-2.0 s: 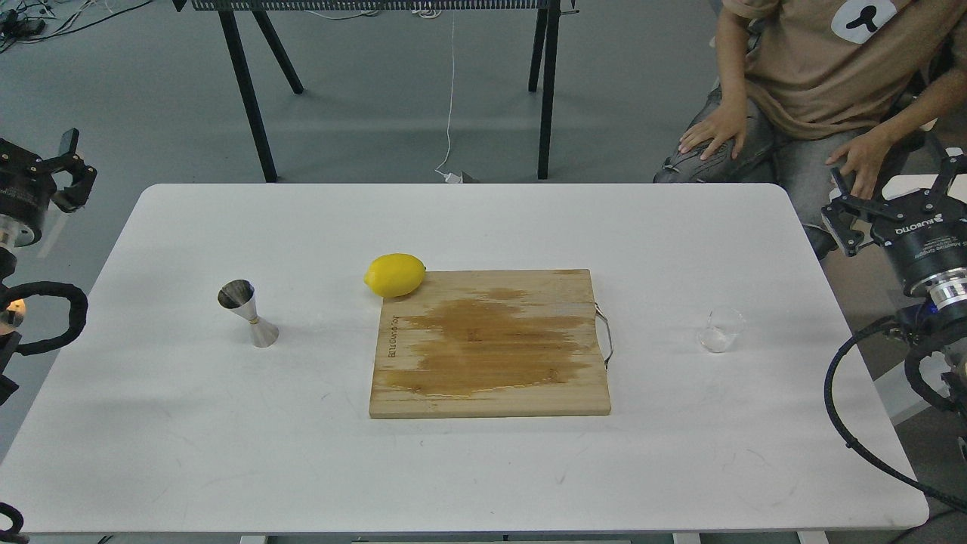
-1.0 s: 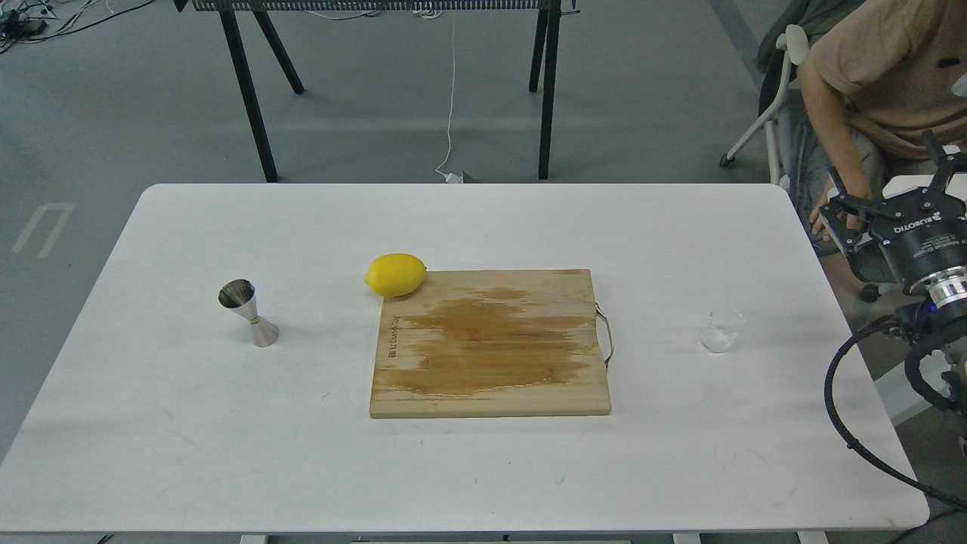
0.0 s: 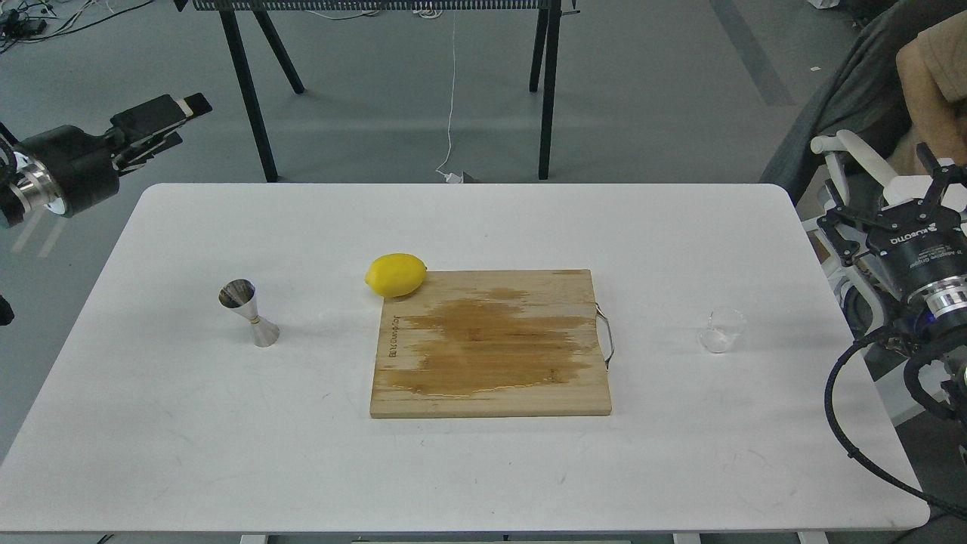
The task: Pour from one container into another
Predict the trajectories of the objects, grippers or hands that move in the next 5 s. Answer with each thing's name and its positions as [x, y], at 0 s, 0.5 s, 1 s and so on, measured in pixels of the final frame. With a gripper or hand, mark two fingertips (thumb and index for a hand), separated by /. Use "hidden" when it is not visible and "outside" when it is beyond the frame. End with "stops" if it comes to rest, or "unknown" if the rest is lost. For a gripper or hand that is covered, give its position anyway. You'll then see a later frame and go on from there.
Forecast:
steel jigger: [248, 311] [248, 311] [248, 311] [248, 311] [248, 311] [248, 311] [248, 311] [248, 311] [248, 311] [247, 310] [267, 297]
human hand on the left: outside outside outside [902, 148]/[888, 157] [916, 147]/[901, 156] [954, 149]/[939, 160] [943, 166]/[928, 182] [895, 185]/[880, 201] outside outside outside
human hand on the right: outside outside outside [925, 131]/[929, 154] [935, 134]/[936, 154] [951, 133]/[951, 158] outside outside outside outside outside
robot's left gripper: [199, 103]/[170, 130] [170, 139]/[119, 138] [194, 269]/[140, 258] [238, 355]/[190, 347] [239, 352]/[189, 348] [251, 339]/[201, 334] [267, 328]/[218, 323] [285, 318]/[236, 313] [294, 304]/[249, 301] [275, 306]/[265, 305] [269, 295]/[265, 295]
robot's right gripper: [922, 146]/[837, 177] [920, 156]/[835, 187] [918, 164]/[835, 194] [919, 167]/[835, 197] [928, 163]/[843, 193] [934, 161]/[848, 192] stops

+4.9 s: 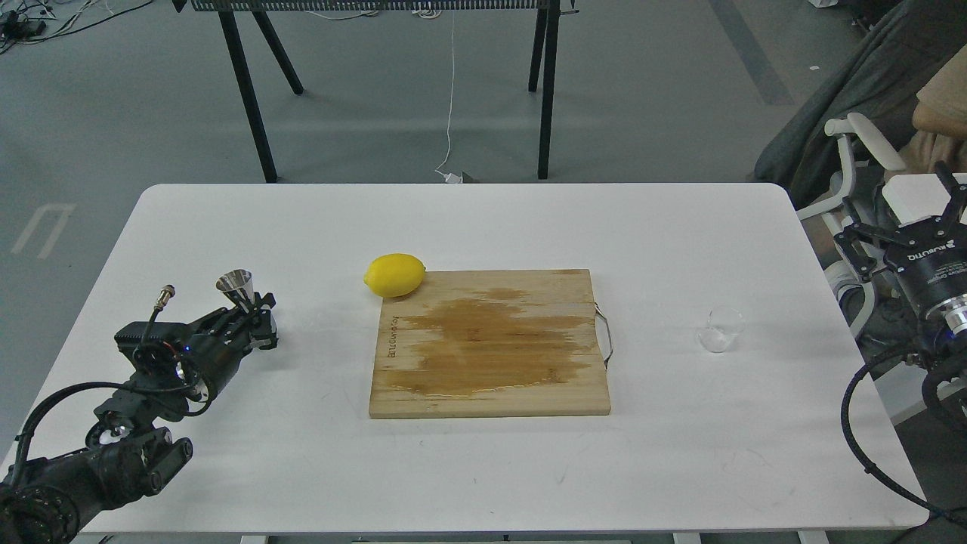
steel jigger: [245, 302] [373, 273] [500, 243] [496, 272] [474, 301] [477, 311] [479, 322] [483, 333] stops
robot's left gripper: [270, 299]/[266, 298] [304, 166]/[299, 165] [534, 202]/[529, 200] [514, 296]/[509, 294] [507, 301]/[494, 295] [511, 308]/[496, 300] [512, 314]/[492, 303] [520, 327]/[481, 306] [520, 342]/[479, 319] [518, 352]/[477, 329] [518, 354]/[477, 331]
robot's right gripper: [940, 163]/[854, 194] [940, 163]/[854, 194] [950, 167]/[863, 198] [949, 172]/[862, 203] [948, 175]/[862, 206] stops

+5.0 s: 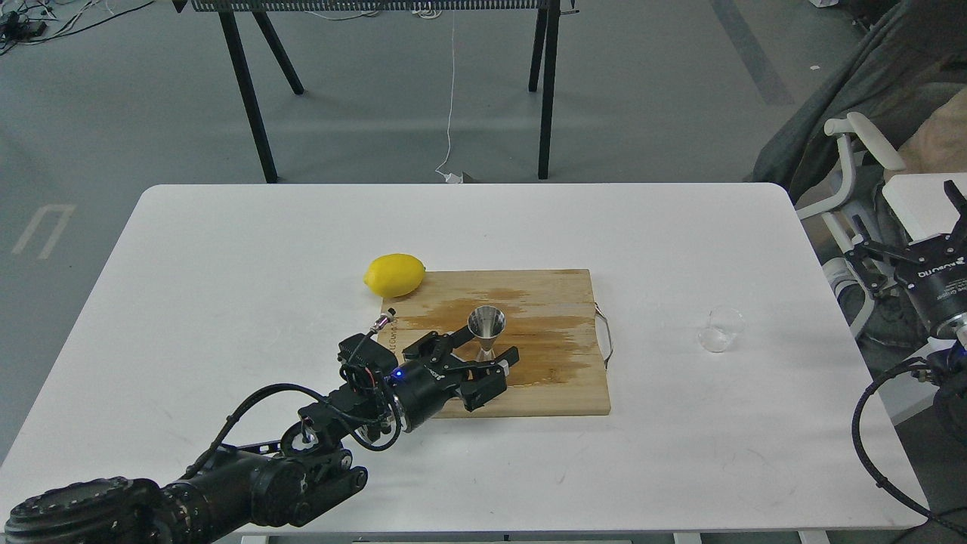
robot's left gripper: [517, 354]/[477, 331] [497, 354]/[457, 332] [468, 355]/[429, 333] [346, 240]/[322, 259] [108, 103]/[166, 156] [72, 117]/[140, 166] [77, 134]/[143, 182] [83, 146]/[146, 193] [83, 152]/[145, 198] [94, 163]/[154, 209] [94, 163]/[154, 208]
robot's right gripper: [950, 182]/[864, 212] [950, 182]/[864, 212] [950, 182]/[864, 212] [937, 181]/[853, 212] [884, 182]/[801, 207] [812, 265]/[745, 275] [825, 273]/[760, 275] [813, 282]/[750, 284] [787, 306]/[727, 309] [777, 312]/[718, 315] [766, 314]/[708, 318]

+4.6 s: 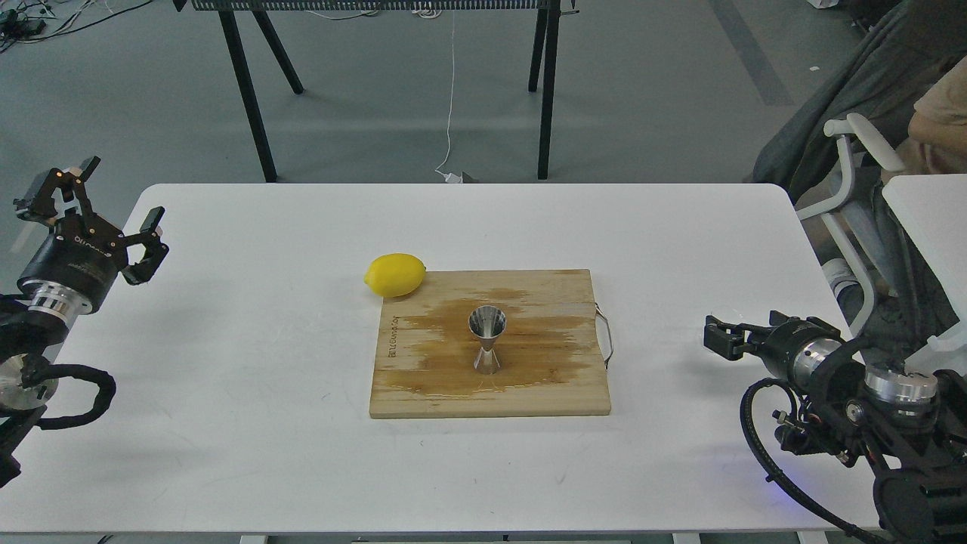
small clear glass cup: [722, 331] [722, 331] [722, 331] [722, 331] [721, 331] [715, 328] [704, 314] [672, 228] [557, 209] [510, 247] [492, 267]
robot's left gripper: [94, 163]/[154, 208] [94, 163]/[154, 208] [95, 164]/[154, 209] [90, 171]/[149, 215] [90, 171]/[149, 215] [86, 173]/[145, 218] [85, 174]/[144, 219] [90, 178]/[148, 222] stops
robot's right gripper: [773, 313]/[714, 316] [765, 313]/[707, 316] [752, 317]/[696, 321] [741, 321]/[694, 325] [733, 322]/[695, 326] [726, 322]/[697, 325] [714, 311]/[689, 315] [684, 209]/[659, 221] [558, 181]/[541, 206] [505, 220]/[498, 246] [487, 236]/[485, 260]

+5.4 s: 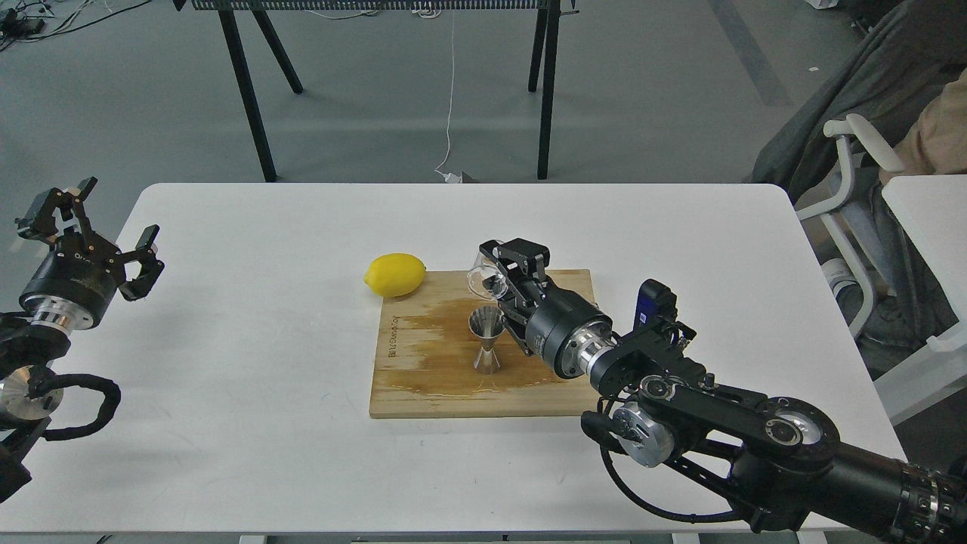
robot's right gripper: [483, 251]/[484, 273] [483, 255]/[486, 277] [483, 263]/[488, 283] [487, 261]/[492, 280] [479, 264]/[487, 283] [481, 267]/[489, 285] [481, 269]/[490, 286] [481, 264]/[492, 281] [476, 270]/[487, 286] [468, 273]/[480, 289] [462, 281]/[476, 295]

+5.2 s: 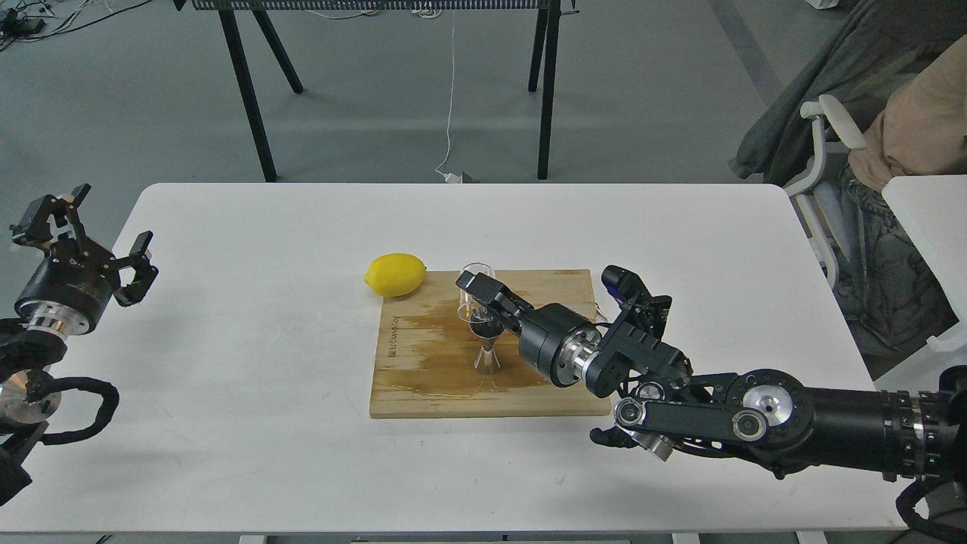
small clear glass cup: [476, 293] [476, 287] [478, 280] [486, 270] [514, 242] [613, 193] [734, 207] [742, 294] [727, 311] [707, 316] [707, 316]
robot's right gripper: [462, 281]/[476, 294] [463, 277]/[477, 290] [463, 265]/[476, 278] [471, 265]/[484, 278] [501, 222]/[508, 240] [637, 148]/[618, 169] [762, 196]/[735, 200] [757, 291]/[734, 290] [737, 305]/[714, 305] [723, 307]/[690, 309] [726, 306]/[689, 307]

